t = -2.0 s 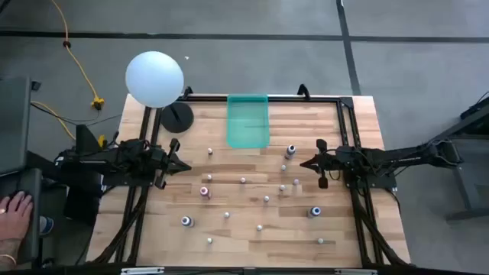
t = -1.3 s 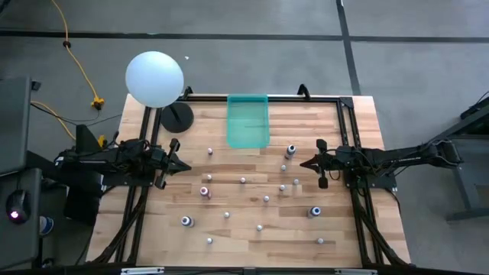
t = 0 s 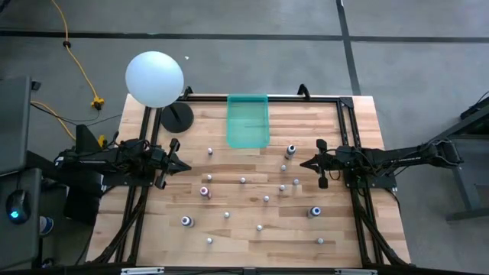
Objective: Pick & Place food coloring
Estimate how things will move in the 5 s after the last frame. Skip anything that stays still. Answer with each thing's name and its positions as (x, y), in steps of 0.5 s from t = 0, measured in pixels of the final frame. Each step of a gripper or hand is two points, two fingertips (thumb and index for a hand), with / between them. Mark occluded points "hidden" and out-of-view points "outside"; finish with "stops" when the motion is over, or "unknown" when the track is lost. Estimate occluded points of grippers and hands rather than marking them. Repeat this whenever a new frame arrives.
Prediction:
robot's right gripper: (300, 165)/(300, 165) (300, 165)/(300, 165) (300, 165)/(300, 165) (298, 161)/(298, 161) (307, 160)/(307, 160) (336, 162)/(336, 162) (346, 187)/(346, 187) (332, 203)/(331, 201) (323, 212)/(324, 199) (316, 213)/(322, 203) (312, 214)/(319, 206)

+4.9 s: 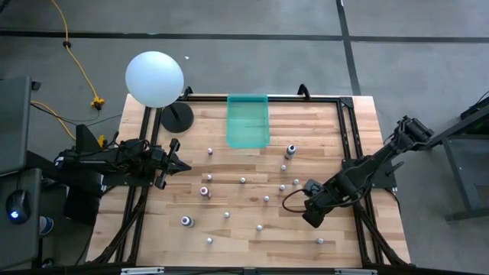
blue food coloring bottle: hidden hidden hidden hidden (297, 189) (280, 139) (269, 101) (254, 92) hidden hidden hidden
robot's right gripper: (313, 214)/(320, 205) (314, 216)/(321, 207) (315, 215)/(319, 210) (313, 215)/(316, 211) (303, 194)/(305, 189) (282, 141)/(284, 135) (273, 105)/(275, 99) (256, 91)/(258, 85) (255, 106)/(256, 101) (262, 104)/(265, 101) (262, 104)/(265, 101)

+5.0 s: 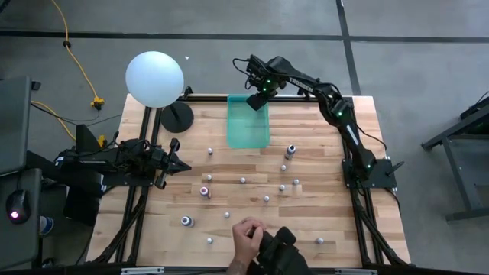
human hand: (260, 228)/(265, 225) (263, 227)/(268, 224) (267, 225)/(271, 222) (270, 224)/(274, 221) outside outside outside outside outside outside outside
robot's right gripper: (262, 104)/(265, 101) (263, 101)/(267, 98) (261, 101)/(267, 96) (265, 93)/(271, 87) (290, 112)/(294, 103) (315, 144)/(316, 134) (304, 152)/(302, 142) (294, 155)/(292, 146) (292, 155)/(290, 146) (292, 152)/(290, 146) (293, 149)/(293, 144)

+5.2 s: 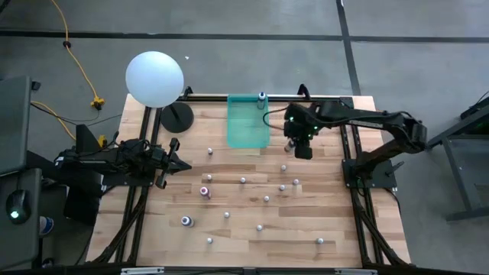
black food coloring bottle: (291, 144) (280, 128) (264, 103) (254, 87) hidden hidden hidden hidden hidden (265, 109) (265, 109)
human hand: outside outside outside outside (261, 265)/(264, 260) (257, 251)/(261, 247) (260, 245)/(264, 242) (261, 244)/(265, 241) (264, 250)/(268, 247) (269, 261)/(272, 257) outside
robot's right gripper: (294, 145)/(294, 140) (284, 129)/(285, 124) (265, 100)/(268, 96) (253, 89)/(257, 85) (250, 103)/(254, 100) (260, 107)/(263, 104) (264, 107)/(268, 104) (265, 109)/(269, 105) (264, 110)/(269, 103) (266, 104)/(272, 97) (271, 118)/(274, 108)

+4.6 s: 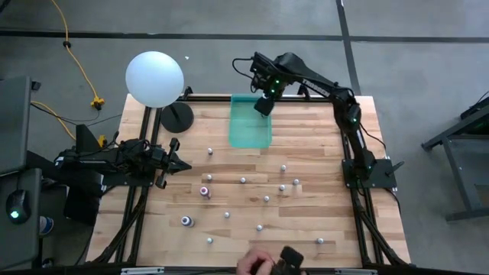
robot's right gripper: (266, 108)/(272, 100) (272, 121)/(274, 111) (288, 152)/(286, 139) (324, 186)/(321, 173) (320, 212)/(314, 200) (327, 237)/(322, 225) (328, 247)/(322, 234) (325, 249)/(320, 237) (324, 245)/(320, 233) (322, 248)/(319, 235) (322, 249)/(320, 237)

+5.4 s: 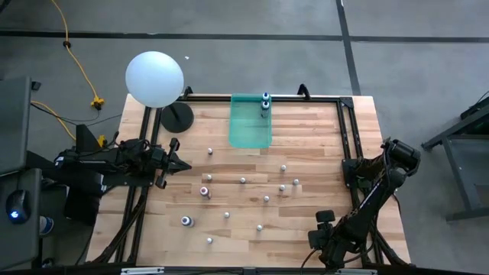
small white-capped bottle: hidden hidden hidden hidden hidden hidden hidden (234, 124) (239, 111) hidden hidden
robot's right gripper: (322, 248)/(320, 238) (321, 245)/(320, 240) (323, 245)/(323, 243) (319, 243)/(319, 241) (306, 234)/(306, 232) (272, 211)/(272, 209) (249, 154)/(249, 152) (234, 118)/(235, 116) (252, 115)/(253, 113) (256, 123)/(258, 122) (260, 123)/(262, 122)

